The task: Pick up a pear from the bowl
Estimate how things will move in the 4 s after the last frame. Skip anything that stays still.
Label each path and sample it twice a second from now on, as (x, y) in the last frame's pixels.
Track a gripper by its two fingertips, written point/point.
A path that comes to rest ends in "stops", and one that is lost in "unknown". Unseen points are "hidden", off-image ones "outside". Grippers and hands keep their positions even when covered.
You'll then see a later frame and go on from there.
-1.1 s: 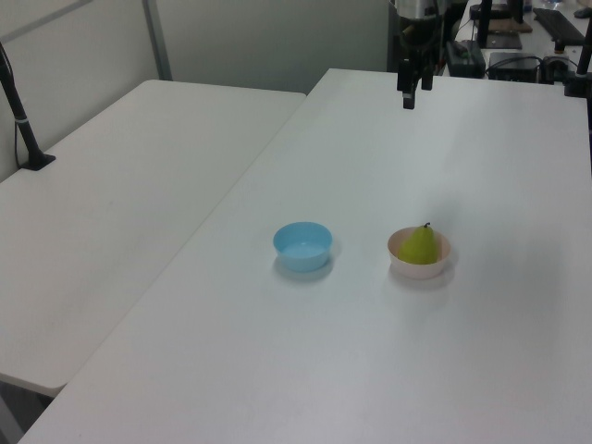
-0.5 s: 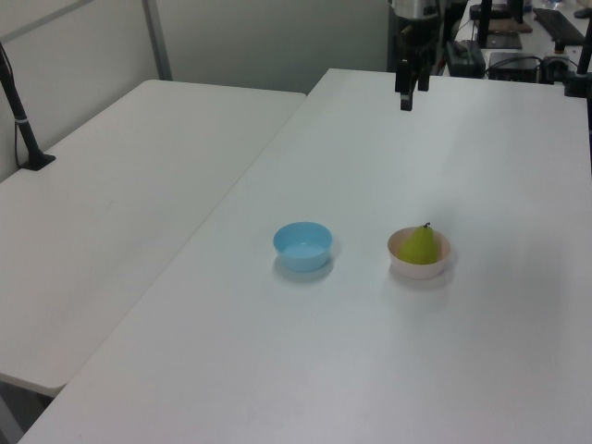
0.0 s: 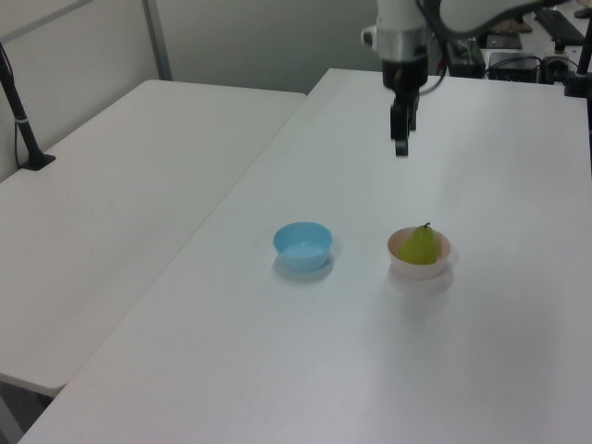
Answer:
green pear: (419, 248) (419, 248) (419, 248) (417, 251) (415, 234) (412, 179) (408, 161) (403, 182) (401, 190)
gripper: (410, 134)/(403, 157) (417, 194)/(416, 222) (423, 228)/(428, 257) (413, 247)/(418, 274) (409, 241)/(413, 264) (409, 174)/(407, 194) (408, 154)/(403, 170) (403, 187)/(398, 205) (396, 168)/(388, 190)

